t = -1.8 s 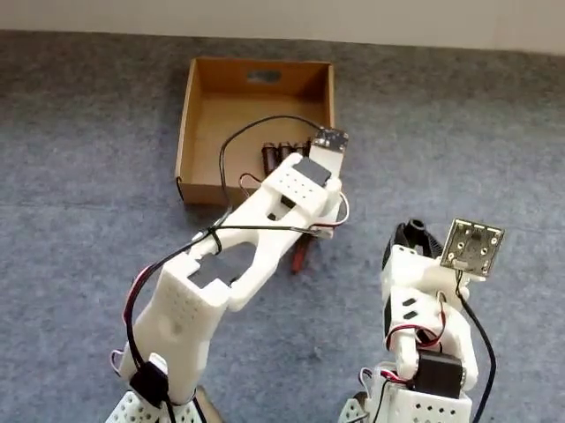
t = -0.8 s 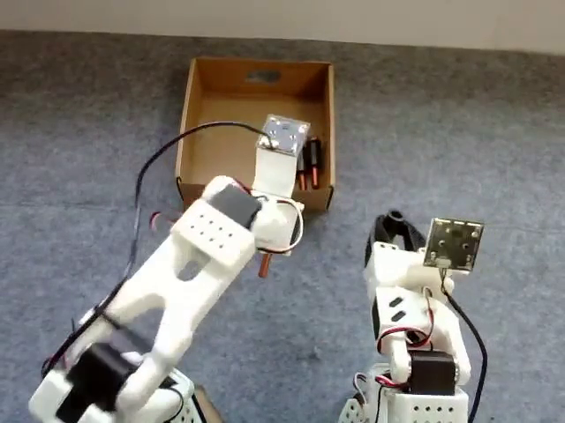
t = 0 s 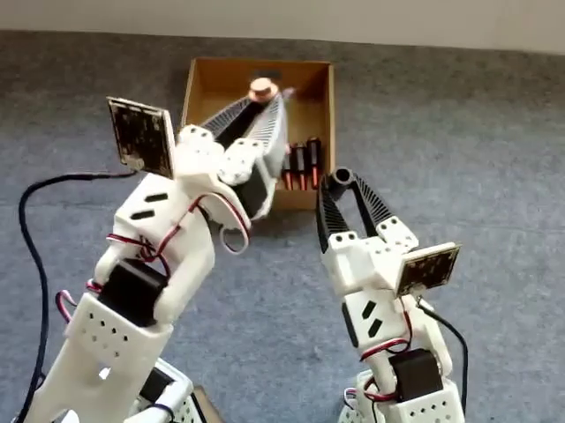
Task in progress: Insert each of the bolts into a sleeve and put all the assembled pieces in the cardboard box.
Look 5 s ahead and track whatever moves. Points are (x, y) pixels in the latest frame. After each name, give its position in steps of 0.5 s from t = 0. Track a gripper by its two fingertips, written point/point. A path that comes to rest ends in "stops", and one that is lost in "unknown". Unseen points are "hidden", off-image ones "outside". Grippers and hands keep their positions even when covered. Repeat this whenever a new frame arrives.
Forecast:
copper-coloured bolt: (260, 103) (332, 128) (332, 138) (337, 162) (331, 176) (323, 188) (328, 183) (332, 179) (291, 156) (240, 139) (245, 152)
black sleeve: (338, 182) (336, 185) (336, 186) (336, 188) (330, 189) (323, 190) (326, 186) (329, 182) (289, 156) (239, 135) (245, 148)
left gripper: (252, 95)/(278, 95) (328, 119)/(351, 123) (327, 129)/(351, 134) (332, 152)/(354, 161) (322, 166)/(345, 178) (308, 178)/(334, 192) (246, 197)/(264, 205) (185, 215)/(194, 218) (153, 248)/(162, 249) (146, 272)/(155, 273) (146, 272)/(155, 273)
right gripper: (326, 179)/(354, 178) (324, 182)/(350, 182) (324, 184)/(350, 184) (324, 185)/(350, 185) (319, 187)/(346, 187) (313, 190)/(341, 190) (315, 182)/(345, 182) (317, 174)/(350, 174) (277, 152)/(305, 150) (230, 137)/(251, 133) (236, 150)/(255, 147)

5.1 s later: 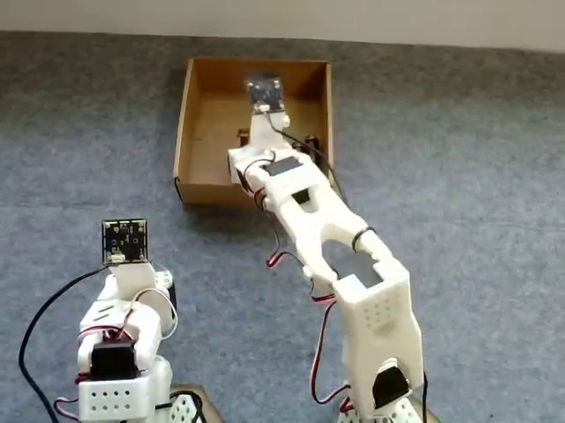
copper-coloured bolt: (247, 154) (248, 158) (252, 162) (256, 163) stops
black sleeve: (246, 151) (247, 153) (252, 158) (256, 159) stops
left gripper: (146, 272)/(155, 273) (146, 272)/(155, 273) (146, 272)/(155, 273) (146, 272)/(155, 273) (146, 272)/(155, 273) (146, 269)/(155, 270) (150, 281)/(160, 282) (148, 287)/(158, 288) (146, 300)/(156, 300) (147, 310)/(156, 311) (147, 310)/(156, 311)
right gripper: (237, 152)/(257, 150) (238, 155)/(258, 152) (243, 159)/(263, 156) (279, 131)/(300, 130) (332, 98)/(354, 99) (370, 145)/(392, 147) (357, 233)/(370, 235) (349, 273)/(360, 274) (351, 291)/(362, 292) (357, 295)/(367, 296) (357, 296)/(367, 297)

